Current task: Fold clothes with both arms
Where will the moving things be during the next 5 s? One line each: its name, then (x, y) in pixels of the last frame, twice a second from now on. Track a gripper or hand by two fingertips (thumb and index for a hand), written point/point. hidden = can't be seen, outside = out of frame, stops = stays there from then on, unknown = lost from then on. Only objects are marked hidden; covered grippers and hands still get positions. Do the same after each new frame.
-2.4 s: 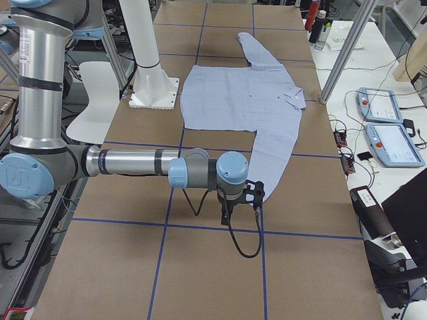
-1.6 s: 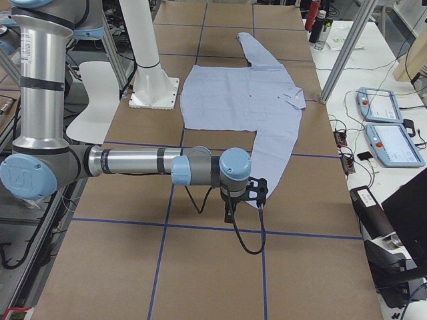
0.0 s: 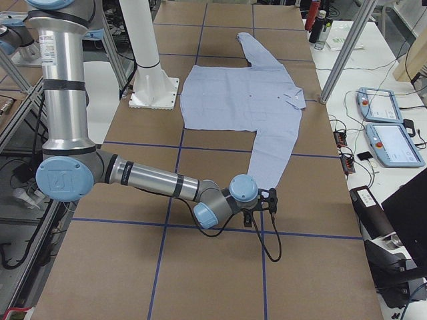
robot's right gripper: (250, 199)/(250, 220) (250, 188)/(245, 207) (244, 189)/(240, 206) (242, 188)/(239, 203) (243, 191)/(240, 204) (243, 192)/(240, 204) stops

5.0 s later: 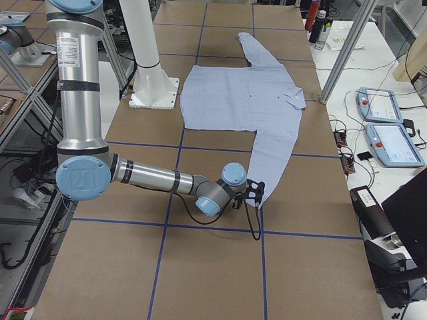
light blue shirt: (250, 107) (250, 107) (250, 107) (250, 107) (250, 107) (250, 107) (250, 107) (250, 107) (248, 104) (247, 102) (245, 98)
robot's right gripper: (243, 195)/(241, 202) (243, 199)/(243, 199) (245, 199)/(245, 199) (246, 200)/(246, 200) (248, 197)/(246, 203) (246, 194)/(244, 202) (245, 196)/(244, 200) (246, 197)/(246, 198) (253, 179)/(253, 179) (268, 129)/(268, 129) (272, 87)/(272, 87)

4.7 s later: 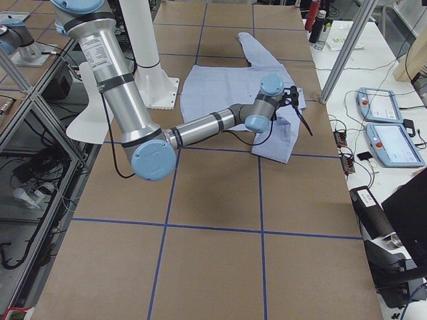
robot's right gripper: (272, 112)/(272, 112) (271, 77)/(271, 77) (270, 64)/(270, 64) (270, 60)/(270, 61) (266, 69)/(266, 69) (262, 74)/(262, 74) (260, 74)/(260, 74) (257, 74)/(257, 74) (254, 71)/(257, 75) (253, 65)/(259, 72) (253, 70)/(258, 79)

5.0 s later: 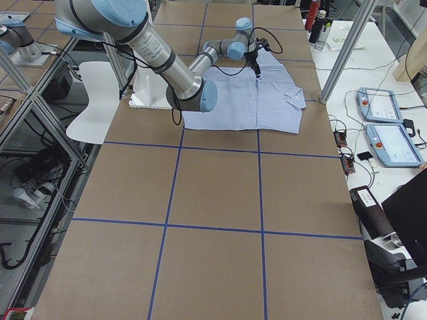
human hand: (420, 169)/(421, 164) outside outside outside (423, 163)/(422, 158) (421, 162)/(420, 157) stops
robot's left gripper: outside (246, 7)/(247, 12) (242, 20)/(245, 24) (243, 25)/(245, 30) (244, 28)/(247, 33) (244, 31)/(246, 34) (243, 33)/(245, 36) stops
robot's right gripper: (253, 69)/(258, 78) (248, 80)/(252, 91) (241, 88)/(246, 98) (243, 95)/(247, 108) stops

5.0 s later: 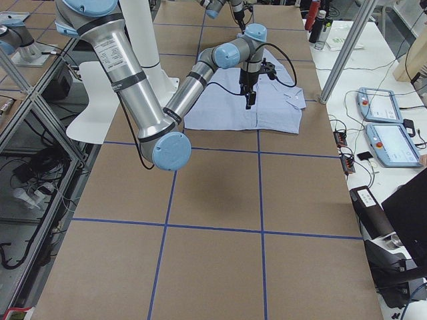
robot's left gripper: (243, 34)/(244, 35) (244, 34)/(244, 34) (245, 33)/(245, 34) (249, 29)/(249, 29) (258, 29)/(258, 29) (269, 33)/(269, 33) (278, 38)/(278, 38) (280, 49)/(280, 49) (272, 64)/(272, 64) (262, 88)/(262, 88) (257, 101)/(257, 101)
robot's right gripper: (242, 96)/(248, 109) (242, 97)/(248, 109) (242, 97)/(248, 110) (243, 103)/(248, 116) (245, 112)/(250, 126) (246, 118)/(251, 132) (246, 119)/(251, 133) stops

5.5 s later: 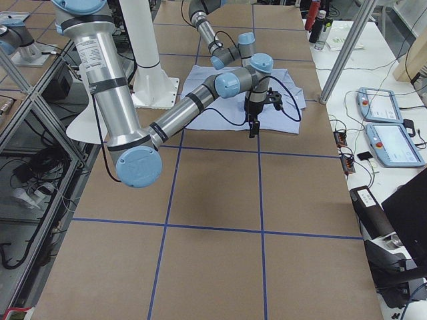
robot's left gripper: (256, 104)/(256, 104) (255, 102)/(259, 103) (262, 88)/(268, 90) (273, 74)/(280, 77) (282, 65)/(289, 70) (285, 65)/(291, 70) (281, 69)/(286, 75) (286, 70)/(286, 70) (288, 63)/(288, 64) (287, 58)/(290, 63) (273, 50)/(276, 55)

